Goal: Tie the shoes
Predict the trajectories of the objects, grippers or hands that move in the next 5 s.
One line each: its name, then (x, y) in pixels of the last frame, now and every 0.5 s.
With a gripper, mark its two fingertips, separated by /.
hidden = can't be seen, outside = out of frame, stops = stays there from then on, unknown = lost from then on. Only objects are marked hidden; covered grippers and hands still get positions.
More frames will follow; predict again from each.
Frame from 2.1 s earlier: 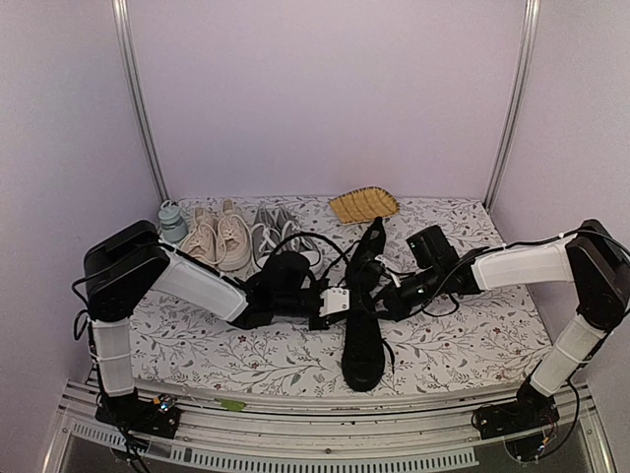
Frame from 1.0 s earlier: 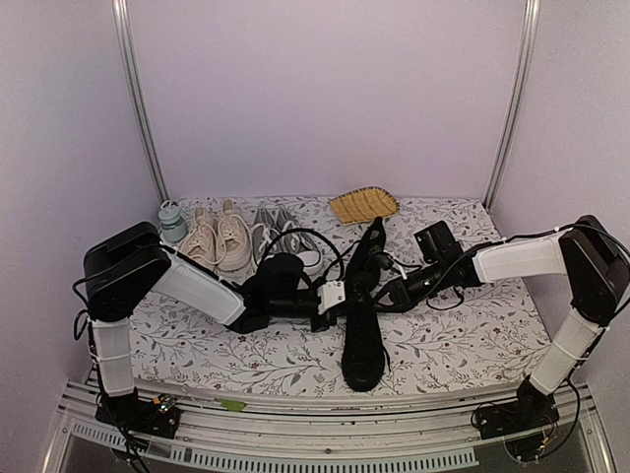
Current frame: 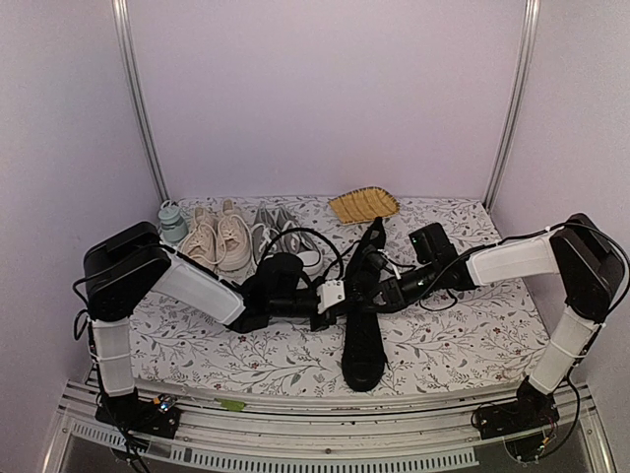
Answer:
robot's left gripper: (358, 305)/(358, 305) (357, 305)/(357, 305) (353, 297)/(355, 315) (349, 297)/(350, 310) (344, 305)/(344, 305) (343, 304)/(343, 304) (339, 308)/(339, 308) (338, 312)/(338, 312) (332, 309)/(332, 309) stops
robot's right gripper: (358, 309)/(361, 308) (363, 307)/(363, 307) (367, 307)/(367, 307) (367, 308)/(367, 307) (368, 303)/(368, 303) (373, 300)/(373, 300) (384, 311)/(384, 311) (393, 322)/(393, 322) stops

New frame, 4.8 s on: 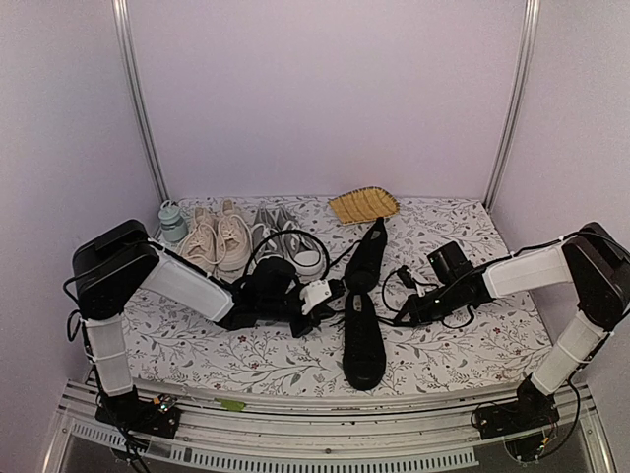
black lace-up shoe: (364, 343) (364, 343) (364, 343) (364, 343) (366, 344) (420, 331) (432, 300) stops
black lace-up shoe: (365, 259) (365, 259) (365, 259) (365, 259) (365, 259) (365, 259) (365, 259) (365, 259) (367, 269) (368, 288) (369, 324)
robot's left gripper: (330, 313)/(330, 313) (331, 314)/(331, 314) (326, 311)/(330, 334) (282, 244)/(307, 271) (270, 244)/(300, 265) (274, 245)/(304, 263) (275, 253)/(308, 267) (262, 277)/(299, 291) (258, 286)/(295, 303) (291, 310)/(312, 334) (298, 309)/(314, 338)
robot's right gripper: (397, 322)/(397, 322) (397, 324)/(397, 324) (387, 298)/(398, 296) (346, 280)/(369, 276) (358, 295)/(360, 295) (422, 283)/(424, 283) (422, 254)/(438, 253) (388, 221)/(411, 224) (366, 239)/(387, 243) (365, 270)/(366, 270) (377, 297)/(378, 297)

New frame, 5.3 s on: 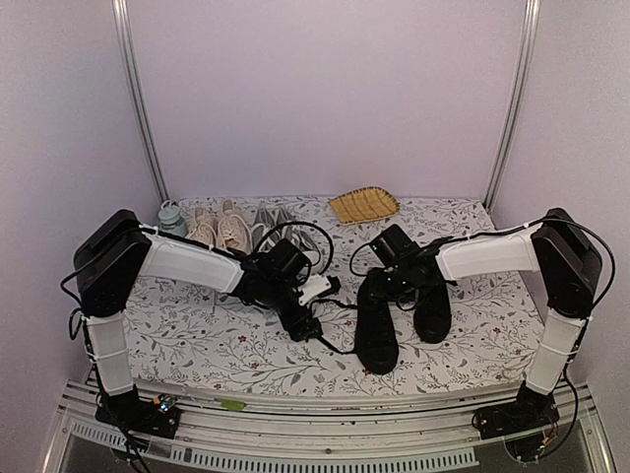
robot's left gripper: (306, 306)/(320, 335) (310, 296)/(322, 311) (302, 303)/(302, 303) (306, 284)/(306, 284) (306, 284)/(306, 284) (306, 285)/(306, 285) (307, 286)/(307, 286) (325, 310)/(325, 310) (304, 330)/(321, 356) (298, 369)/(311, 384) (293, 366)/(293, 366)
robot's right gripper: (371, 290)/(388, 292) (362, 272)/(379, 265) (321, 338)/(330, 319) (317, 366)/(322, 346) (322, 356)/(328, 334) (347, 361)/(350, 349) (340, 332)/(340, 332) (411, 270)/(411, 270) (411, 267)/(411, 267) (412, 267)/(412, 267) (415, 263)/(415, 263)

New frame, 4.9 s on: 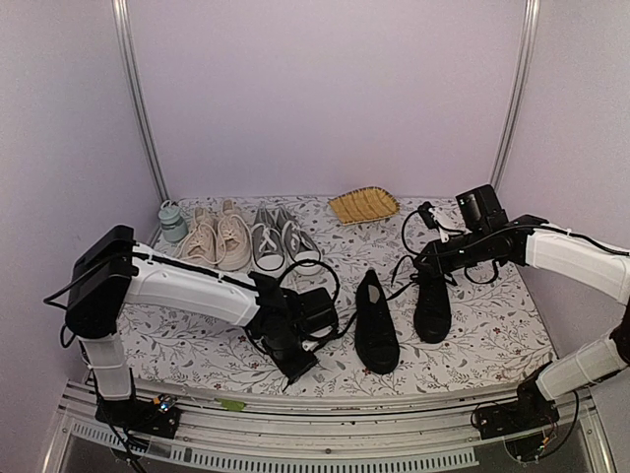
robot's left gripper: (296, 371)/(296, 371) (298, 334)/(298, 334) (295, 346)/(304, 355) (294, 340)/(294, 340) (332, 316)/(332, 316) (365, 288)/(365, 288) (357, 267)/(357, 267) (355, 264)/(355, 264) (354, 263)/(354, 263) (343, 283)/(346, 303) (356, 294)/(352, 317)
robot's right gripper: (415, 263)/(415, 263) (414, 261)/(414, 261) (412, 264)/(412, 264) (412, 264)/(412, 264) (393, 260)/(393, 260) (361, 282)/(362, 281) (366, 272)/(369, 266) (365, 270)/(367, 261) (360, 262)/(360, 262) (380, 271)/(380, 271) (386, 275)/(386, 275)

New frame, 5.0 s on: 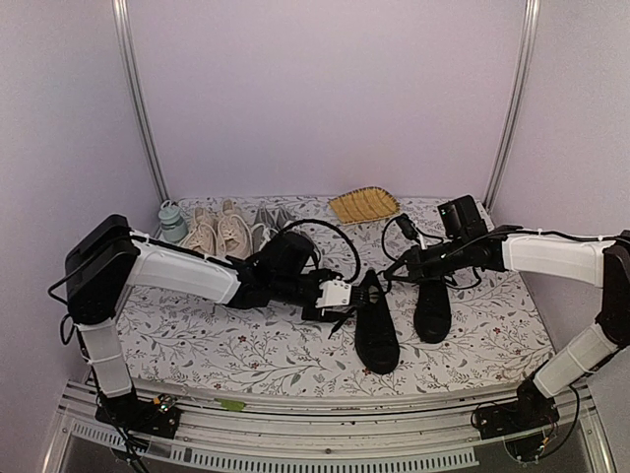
robot's left gripper: (355, 293)/(352, 317) (361, 299)/(358, 318) (361, 302)/(361, 304) (370, 288)/(370, 302) (361, 302)/(362, 310) (361, 309)/(361, 309) (362, 304)/(361, 320) (364, 302)/(363, 318) (365, 306)/(361, 329) (373, 299)/(371, 316) (370, 308)/(370, 308)
robot's right gripper: (386, 275)/(386, 275) (387, 276)/(387, 276) (388, 278)/(388, 278) (390, 282)/(390, 282) (392, 281)/(392, 281) (393, 283)/(393, 283) (398, 278)/(398, 278) (399, 277)/(399, 277) (405, 289)/(405, 289) (403, 293)/(403, 293) (402, 295)/(402, 295)

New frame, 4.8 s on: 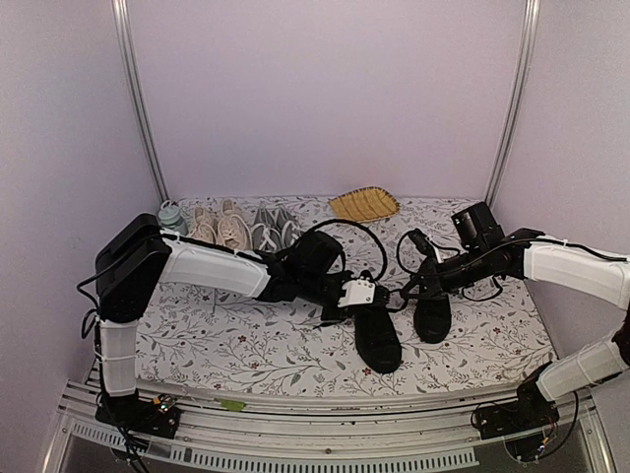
robot's left gripper: (371, 307)/(370, 313) (365, 304)/(365, 304) (366, 298)/(366, 298) (365, 302)/(362, 318) (363, 299)/(357, 319) (366, 275)/(366, 282) (369, 301)/(367, 313) (361, 308)/(357, 322) (360, 300)/(357, 315) (360, 312)/(353, 337) (360, 317)/(355, 334)
robot's right gripper: (403, 294)/(403, 294) (399, 295)/(399, 295) (389, 295)/(389, 295) (399, 288)/(399, 288) (402, 290)/(402, 290) (404, 296)/(404, 296) (404, 296)/(404, 296) (404, 296)/(404, 296) (401, 296)/(401, 296) (394, 295)/(394, 295) (390, 292)/(390, 292)

